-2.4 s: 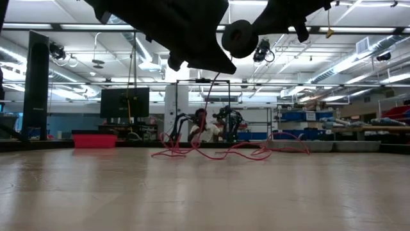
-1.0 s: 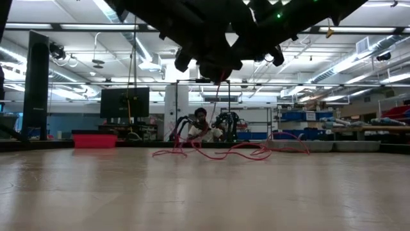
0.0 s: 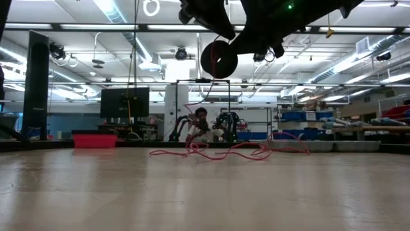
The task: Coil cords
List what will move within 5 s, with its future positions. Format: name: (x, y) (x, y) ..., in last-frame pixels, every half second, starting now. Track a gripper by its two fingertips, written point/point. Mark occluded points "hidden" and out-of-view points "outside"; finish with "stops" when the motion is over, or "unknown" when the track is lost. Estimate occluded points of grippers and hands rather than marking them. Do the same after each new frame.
black spool: (219, 60) (217, 59) (221, 59) (231, 58) (235, 59) (238, 60) (238, 60) (242, 55) (244, 47) (230, 39) (225, 37)
robot's left gripper: (233, 37)/(233, 37) (211, 39)/(211, 39) (197, 47)/(197, 47) (189, 55)/(188, 57) (174, 89)/(173, 91) (183, 103)/(185, 104) (187, 109)/(190, 110) (189, 111)/(189, 111) (194, 114)/(194, 114) (206, 99)/(206, 99) (215, 98)/(215, 97)
robot's right gripper: (228, 51)/(228, 51) (228, 52)/(228, 52) (226, 51)/(226, 51) (238, 52)/(238, 52) (244, 54)/(244, 54) (245, 51)/(245, 51) (244, 50)/(244, 50) (244, 49)/(244, 49) (260, 30)/(260, 30) (242, 31)/(242, 31) (236, 28)/(236, 28)

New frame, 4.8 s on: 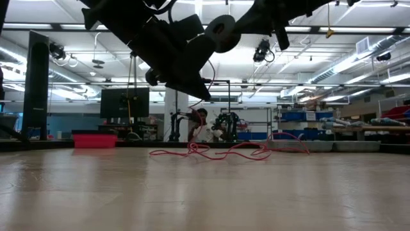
black spool: (222, 34) (229, 41) (233, 49) (232, 49) (234, 52) (237, 61) (240, 63) (244, 55) (248, 48) (251, 45) (256, 30)
red cord: (219, 137) (225, 139) (228, 140) (228, 140) (230, 139) (231, 138) (230, 138) (227, 138) (226, 138) (231, 138) (233, 136)
robot's left gripper: (209, 98)/(209, 98) (226, 86)/(226, 86) (237, 75)/(237, 75) (231, 84)/(231, 84) (247, 71)/(247, 71) (255, 52)/(255, 52) (235, 56)/(235, 56) (209, 71)/(209, 71) (217, 80)/(217, 80) (203, 101)/(207, 102) (222, 78)/(229, 77)
robot's right gripper: (234, 30)/(234, 30) (240, 37)/(240, 37) (244, 43)/(244, 43) (244, 42)/(244, 42) (245, 46)/(245, 46) (246, 52)/(246, 52) (248, 61)/(248, 61) (248, 59)/(248, 59) (254, 37)/(254, 37) (255, 43)/(255, 43) (264, 23)/(264, 23)

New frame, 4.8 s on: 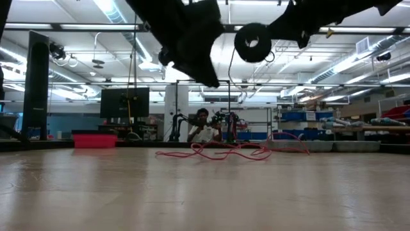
black spool: (253, 43) (257, 18) (255, 11) (255, 12) (251, 22) (251, 38) (260, 47) (263, 59) (262, 59) (264, 62) (267, 62)
robot's left gripper: (211, 87)/(217, 88) (235, 66)/(242, 65) (235, 68)/(240, 67) (241, 66)/(241, 66) (246, 81)/(246, 81) (262, 80)/(262, 80) (269, 61)/(269, 60) (272, 48)/(272, 48) (271, 45)/(271, 45) (251, 46)/(251, 46) (235, 63)/(235, 63)
robot's right gripper: (260, 35)/(260, 35) (266, 9)/(266, 9) (264, 3)/(264, 3) (265, 7)/(265, 7) (259, 12)/(259, 12) (258, 33)/(258, 33) (259, 38)/(259, 38) (262, 46)/(262, 46) (259, 50)/(259, 50) stops

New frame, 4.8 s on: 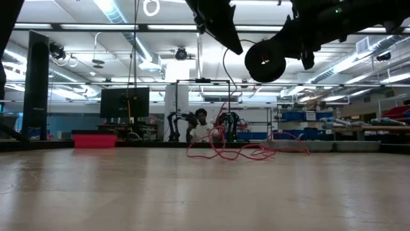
black spool: (265, 62) (268, 63) (272, 65) (260, 39) (248, 12) (233, 1) (223, 2) (220, 4) (218, 7) (216, 7) (215, 4)
red cord: (235, 131) (238, 133) (241, 135) (245, 126) (248, 118) (242, 116) (232, 118) (228, 120) (224, 123) stops
robot's left gripper: (240, 54)/(240, 54) (219, 89)/(219, 90) (227, 76)/(228, 76) (185, 25)/(185, 20) (173, 50)/(175, 46) (190, 15)/(192, 7) (195, 24)/(200, 16) (197, 21)/(202, 13) (199, 19)/(203, 10) (200, 17)/(203, 9) (199, 22)/(202, 13)
robot's right gripper: (259, 51)/(259, 51) (258, 54)/(258, 54) (263, 55)/(263, 55) (267, 48)/(267, 48) outside outside outside outside outside outside outside

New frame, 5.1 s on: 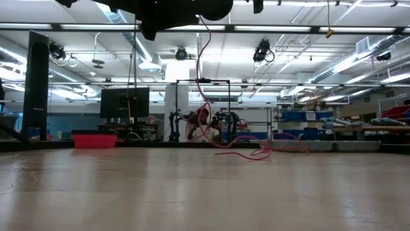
black spool: (215, 3) (217, 6) (217, 8) (216, 3) (216, 1) (217, 2) (216, 4) (217, 3) (220, 6) (220, 12) (219, 16)
red cord: (221, 123) (221, 124) (221, 125) (221, 124) (220, 126) (221, 126) (222, 126) (220, 127) (218, 128) stops
robot's left gripper: (199, 21)/(203, 12) (200, 18)/(203, 9) (200, 21)/(202, 12) (201, 17)/(204, 7) (203, 7)/outside outside outside outside (208, 2)/(208, 2) (209, 6)/(209, 6) (208, 13)/(208, 13)
robot's right gripper: outside outside outside outside outside outside outside outside/(244, 0) (243, 7)/(243, 11) (233, 13)/(233, 17) (228, 15)/(228, 17)

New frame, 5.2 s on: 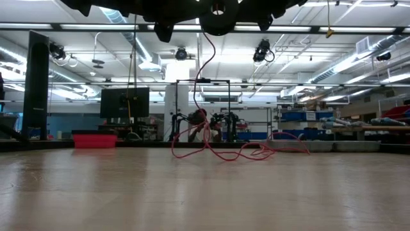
black spool: (218, 16) (218, 15) (225, 8) (226, 5) (227, 3) (227, 2) (225, 0) (225, 0) (220, 3) (218, 24) (217, 40)
red cord: (218, 130) (218, 130) (222, 130) (224, 129) (226, 128) (226, 127) (223, 123) (222, 123) (224, 126) (226, 131) (228, 133)
robot's left gripper: (208, 13)/(208, 13) (207, 20)/(209, 12) (202, 5)/outside (199, 17)/(201, 6) (205, 49)/(209, 40) (203, 53)/(208, 45) (205, 48)/(210, 40) (210, 38)/(211, 36) (213, 43)/(213, 43) (223, 58)/(223, 58) (224, 57)/(224, 57)
robot's right gripper: (228, 16)/(228, 17) (229, 16)/(229, 16) (238, 9)/(238, 9) (243, 8)/(243, 8) outside (240, 0)/(240, 0) outside outside outside (232, 25)/(232, 25) (227, 41)/(227, 41)

